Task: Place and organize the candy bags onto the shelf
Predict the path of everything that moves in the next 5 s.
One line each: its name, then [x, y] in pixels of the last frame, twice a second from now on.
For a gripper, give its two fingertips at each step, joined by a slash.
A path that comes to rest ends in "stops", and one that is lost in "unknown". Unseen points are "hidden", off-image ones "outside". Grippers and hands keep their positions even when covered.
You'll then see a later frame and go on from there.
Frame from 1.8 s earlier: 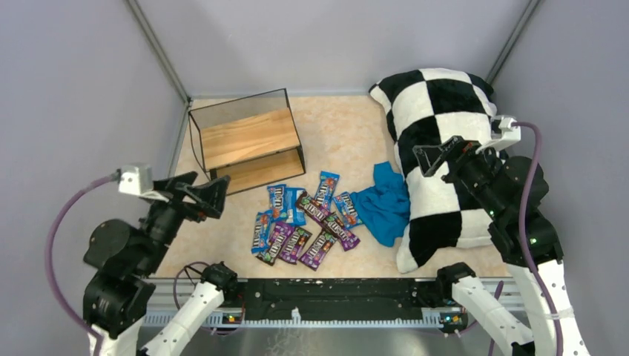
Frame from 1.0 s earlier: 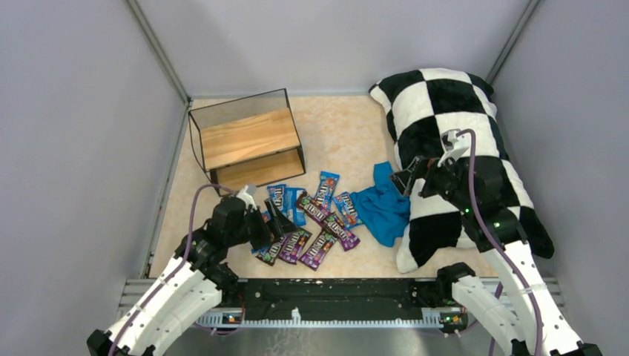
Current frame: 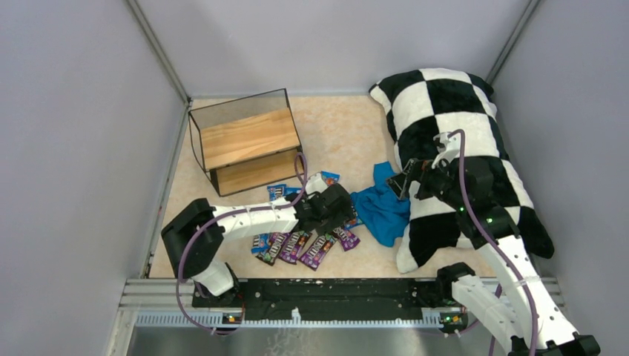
purple M&M's candy bag: [341, 232] [341, 232] [341, 232] [341, 232] [341, 233] [341, 233] [341, 230] [328, 207] [287, 154] [273, 129] [279, 126]
robot's left gripper: [333, 226]/[354, 215] [336, 225]/[357, 215] [334, 230]/[353, 221] [334, 232]/[349, 225] [327, 232]/[345, 225] [334, 230]/[342, 227] [337, 229]/[338, 228] [334, 207]/[334, 207] [262, 133]/[262, 133] [268, 118]/[268, 118] [278, 122]/[278, 122]
robot's right gripper: [387, 178]/[411, 174] [386, 180]/[410, 176] [386, 182]/[410, 178] [386, 182]/[410, 177] [386, 183]/[410, 179] [386, 183]/[409, 179] [385, 185]/[409, 181] stops

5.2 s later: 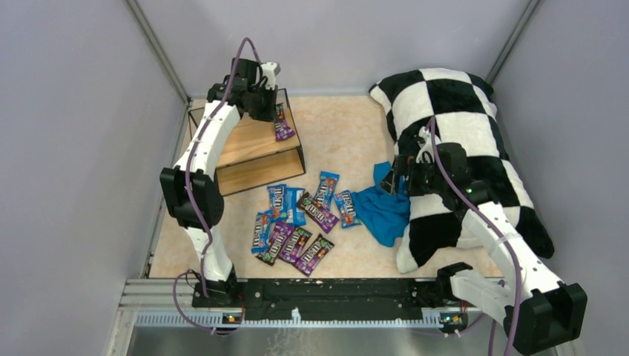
purple M&M's candy bag: [314, 255] [314, 255] [314, 255] [314, 255] [314, 255] [314, 255] [314, 255] [314, 255] [314, 256] [315, 254] [316, 241]
robot's left gripper: [276, 119]/[276, 119] [280, 118]/[281, 118] [280, 118]/[281, 118] [264, 113]/[283, 110] [263, 158]/[288, 156] [312, 228]/[336, 224] [310, 243]/[332, 248] [305, 245]/[327, 259] [309, 247]/[326, 260] [309, 248]/[322, 256] [314, 230]/[326, 236]
robot's right gripper: [381, 184]/[405, 183] [380, 184]/[404, 183] [380, 184]/[404, 183] [379, 184]/[403, 183] [376, 185]/[400, 184] [371, 186]/[393, 186] [372, 190]/[394, 190] stops

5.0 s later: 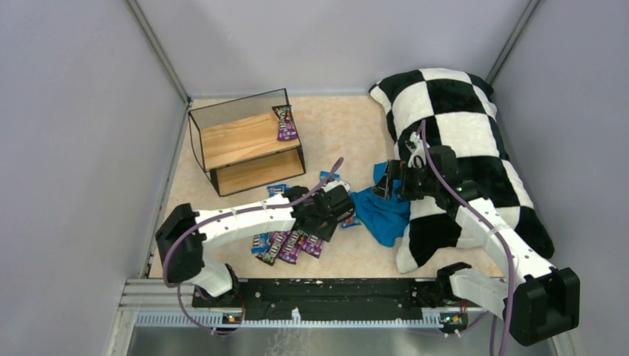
purple M&M's candy bag: [316, 240] [267, 167] [260, 139] [265, 130] stops
robot's left gripper: [314, 228]/[326, 233] [259, 154]/[273, 154] [249, 124]/[260, 124] [258, 121]/[266, 120] [256, 122]/[270, 120] [251, 129]/[272, 125] [278, 185]/[301, 180] [305, 231]/[328, 216] [313, 225]/[329, 207] [312, 223]/[324, 207] [311, 222]/[324, 205]

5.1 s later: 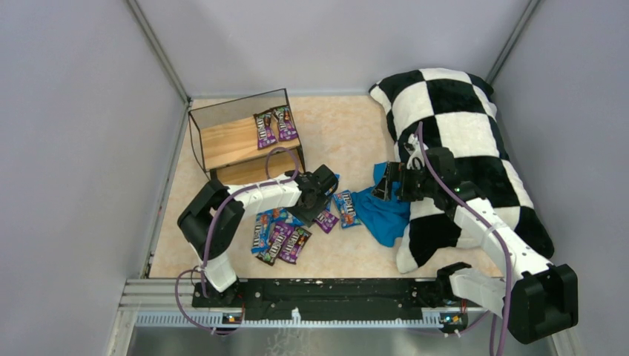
purple M&M's candy bag: [317, 212] [316, 213] [316, 212] [310, 203] [286, 189] [251, 158] [242, 138] [248, 133] stops
robot's left gripper: [312, 221]/[323, 207] [312, 220]/[321, 210] [310, 216]/[318, 208] [306, 202]/[314, 195] [285, 188]/[294, 184] [242, 148]/[251, 145] [237, 135]/[248, 133] [239, 133]/[252, 129] [234, 134]/[261, 128] [282, 213]/[306, 216] [289, 238]/[313, 245]

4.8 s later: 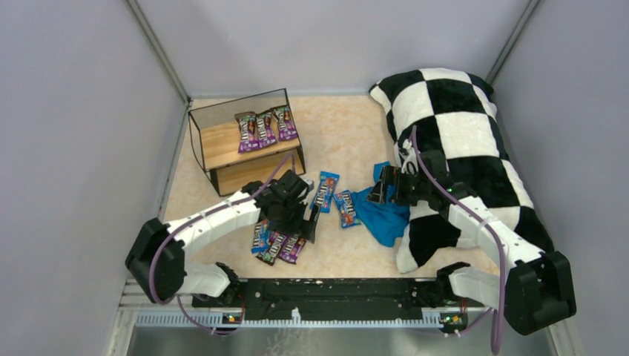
purple M&M's candy bag: [295, 245] [295, 245] [296, 245] [298, 246] [299, 244] [300, 226] [261, 181] [223, 137] [231, 137] stops
robot's left gripper: [288, 234]/[313, 240] [287, 240]/[311, 247] [287, 245]/[308, 252] [289, 246]/[311, 253] [294, 247]/[306, 250] [299, 226]/[310, 229] [243, 148]/[254, 147] [218, 136]/[227, 134] [225, 136]/[235, 135] [221, 138]/[241, 135] [222, 131]/[250, 127]

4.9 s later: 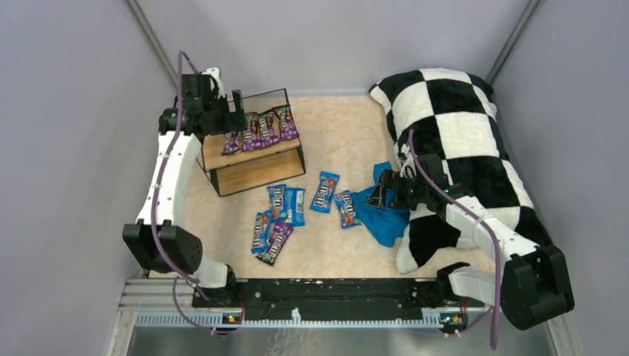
purple M&M's candy bag: [275, 243] [275, 243] [275, 243] [274, 244] [278, 250] [300, 244] [309, 242] [311, 242] [308, 235] [274, 186] hidden
robot's left gripper: [217, 128]/[246, 124] [269, 195]/[294, 198] [279, 239]/[305, 248] [268, 233]/[295, 239] [274, 240]/[296, 244] [293, 236]/[310, 235] [301, 236]/[327, 236] [301, 242]/[321, 247] [300, 238]/[312, 241] [284, 192]/[295, 192] [208, 131]/[220, 129]

